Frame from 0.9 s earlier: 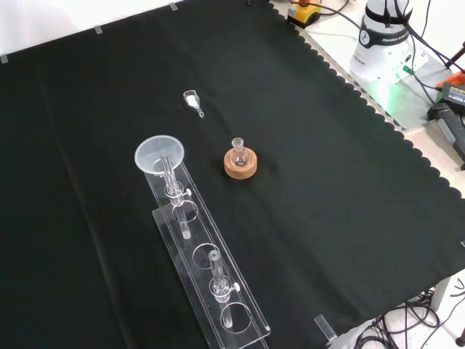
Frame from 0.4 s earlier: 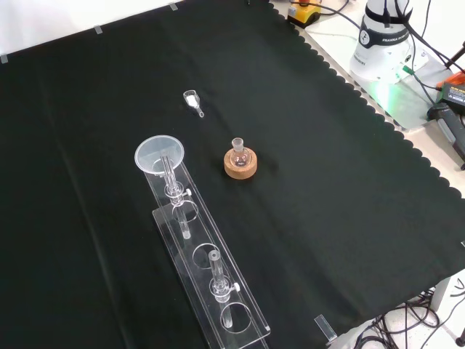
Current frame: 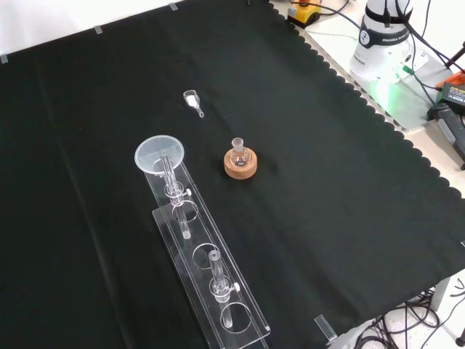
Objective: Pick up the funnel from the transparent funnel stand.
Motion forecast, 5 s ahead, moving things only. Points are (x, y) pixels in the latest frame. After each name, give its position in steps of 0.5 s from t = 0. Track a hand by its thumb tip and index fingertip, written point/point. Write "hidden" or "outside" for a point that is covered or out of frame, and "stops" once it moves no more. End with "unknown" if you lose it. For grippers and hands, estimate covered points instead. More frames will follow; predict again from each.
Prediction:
translucent plastic funnel: (159, 156) (159, 156) (159, 156) (159, 156) (159, 156) (159, 156) (159, 157) (155, 159) (161, 156) (161, 143) (160, 105)
transparent acrylic funnel stand: (204, 259) (204, 259) (204, 259) (204, 259) (204, 259) (204, 259) (204, 259) (204, 259) (206, 257) (202, 257) (195, 251)
glass tube with white stopcock: (175, 195) (175, 195) (175, 195) (175, 195) (175, 195) (175, 195) (175, 195) (175, 195) (178, 193) (172, 194) (165, 190)
glass tube with white stopcock: (221, 288) (221, 288) (221, 288) (221, 288) (221, 288) (221, 288) (221, 288) (221, 288) (222, 286) (219, 286) (214, 280)
white five-fingered robot hand: outside outside (241, 6)/(174, 0) (220, 37)/(149, 25) (185, 89)/(107, 67) (185, 145)/(111, 132) (190, 172)/(120, 167) (190, 184)/(121, 180) (184, 177)/(132, 159) (179, 172)/(129, 147) (178, 136)/(127, 108)

